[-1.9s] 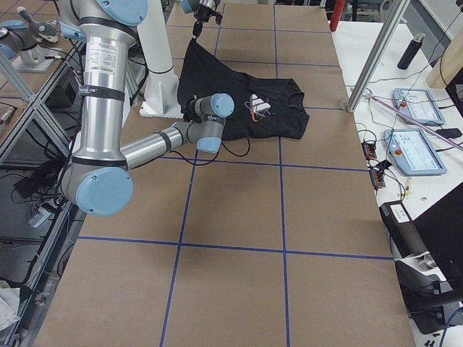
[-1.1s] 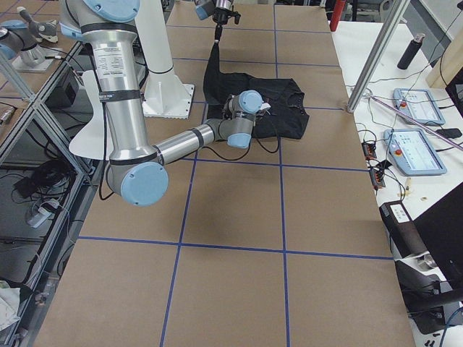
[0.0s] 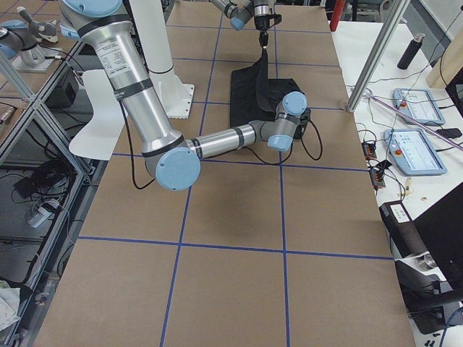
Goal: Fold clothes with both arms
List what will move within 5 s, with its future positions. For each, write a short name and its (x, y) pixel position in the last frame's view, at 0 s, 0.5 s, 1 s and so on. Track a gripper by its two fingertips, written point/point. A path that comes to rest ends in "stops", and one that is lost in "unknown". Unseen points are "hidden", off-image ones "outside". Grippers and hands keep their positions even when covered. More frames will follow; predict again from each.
black t-shirt: (265, 101) (267, 101) (268, 101) (270, 101) (272, 98) (274, 98) (275, 100) (275, 100) (275, 99) (275, 102) (275, 105)
robot's left gripper: (264, 55)/(264, 55) (272, 59)/(272, 59) (278, 61)/(278, 61) (283, 60)/(283, 60) (287, 58)/(287, 58) (290, 61)/(290, 61) (290, 62)/(291, 62) (291, 62)/(291, 62) (291, 61)/(291, 61) (292, 59)/(294, 59) (292, 53)/(297, 53)
robot's right gripper: (276, 119)/(275, 119) (285, 125)/(285, 125) (291, 130)/(291, 130) (297, 126)/(296, 126) (302, 122)/(302, 122) (305, 123)/(305, 124) (304, 127)/(304, 128) (304, 128)/(304, 128) (303, 124)/(303, 124) (305, 118)/(301, 127) (299, 110)/(292, 127)

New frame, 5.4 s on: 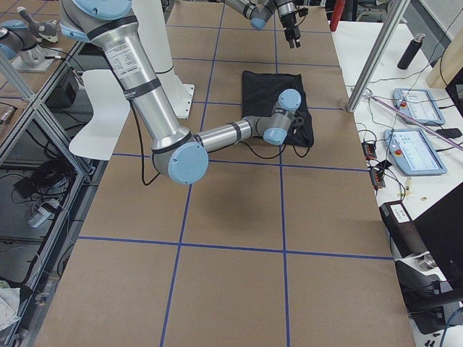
black t-shirt: (276, 108) (276, 108) (276, 108) (275, 108) (274, 108) (261, 109) (238, 107) (233, 106) stops
robot's left gripper: (293, 48)/(298, 48) (290, 43)/(295, 42) (289, 42)/(295, 41) (289, 42)/(294, 41) (289, 43)/(294, 42) (288, 43)/(294, 42) (288, 43)/(294, 42) (287, 44)/(292, 43) (284, 46)/(289, 45) (268, 61)/(272, 62) (260, 66)/(264, 69)
robot's right gripper: (278, 113)/(270, 129) (258, 121)/(249, 136) (252, 127)/(244, 140) (248, 129)/(245, 134) (241, 126)/(241, 126) (216, 112)/(216, 112) (185, 87)/(185, 87) (187, 79)/(185, 83) (209, 74)/(201, 89) (245, 85)/(236, 102) (259, 94)/(251, 111)

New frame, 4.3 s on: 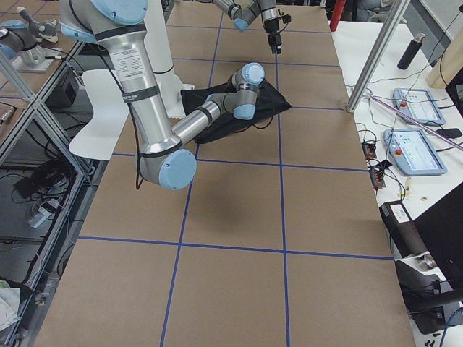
black t-shirt: (233, 106) (233, 106) (233, 106) (233, 106) (233, 106) (236, 106) (246, 106) (257, 106) (262, 106) (266, 106) (269, 106)
robot's left gripper: (274, 54)/(279, 55) (262, 66)/(266, 68) (259, 68)/(263, 71) (256, 72)/(259, 76) (257, 74)/(258, 75) (258, 76)/(258, 76) (280, 82)/(280, 82) (299, 81)/(299, 81) (311, 81)/(311, 81) (314, 78)/(315, 78) (309, 72)/(315, 74)
robot's right gripper: (232, 80)/(223, 96) (256, 92)/(248, 109) (260, 95)/(252, 112) (261, 96)/(253, 113) (261, 96)/(253, 113) (262, 97)/(254, 114) (265, 97)/(256, 114) (266, 98)/(257, 115) (266, 99)/(257, 116) (267, 99)/(259, 116) (267, 95)/(259, 112)

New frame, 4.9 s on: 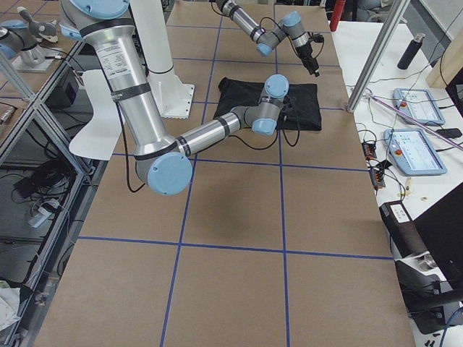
robot's left gripper: (312, 74)/(317, 76) (298, 65)/(303, 66) (289, 57)/(292, 57) (286, 52)/(289, 52) (285, 50)/(288, 49) stops
robot's right gripper: (268, 97)/(260, 114) (268, 93)/(261, 110) (275, 98)/(271, 114) (285, 98)/(283, 112) (295, 106)/(295, 118) (301, 110)/(302, 122) (303, 115)/(305, 127) (302, 114)/(304, 126) (303, 119)/(306, 128) (302, 122)/(304, 129) (299, 119)/(301, 126)

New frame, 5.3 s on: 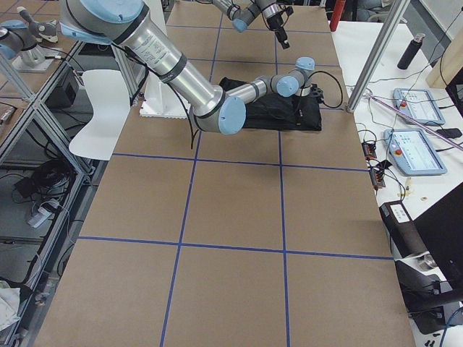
robot's right gripper: (295, 120)/(297, 127) (295, 120)/(297, 126) (295, 117)/(297, 124) (295, 118)/(297, 125) (294, 120)/(297, 127) (297, 118)/(300, 126) (298, 118)/(302, 128) (298, 121)/(302, 130) (296, 120)/(300, 129) (292, 122)/(296, 132) (292, 127)/(296, 137)

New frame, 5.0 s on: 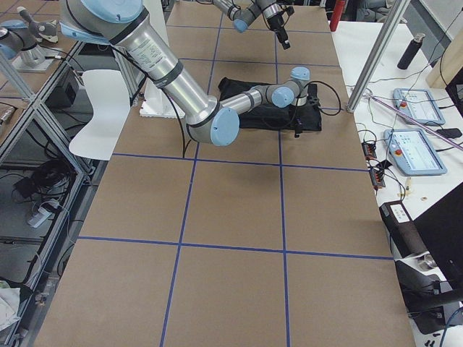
robot's right gripper: (292, 127)/(296, 137) (293, 127)/(297, 137) (291, 117)/(296, 128) (290, 115)/(294, 125) (287, 118)/(291, 128) (284, 119)/(288, 129) (283, 122)/(287, 132) (282, 129)/(287, 138) (281, 120)/(286, 130) (278, 117)/(282, 127) (275, 117)/(279, 127)

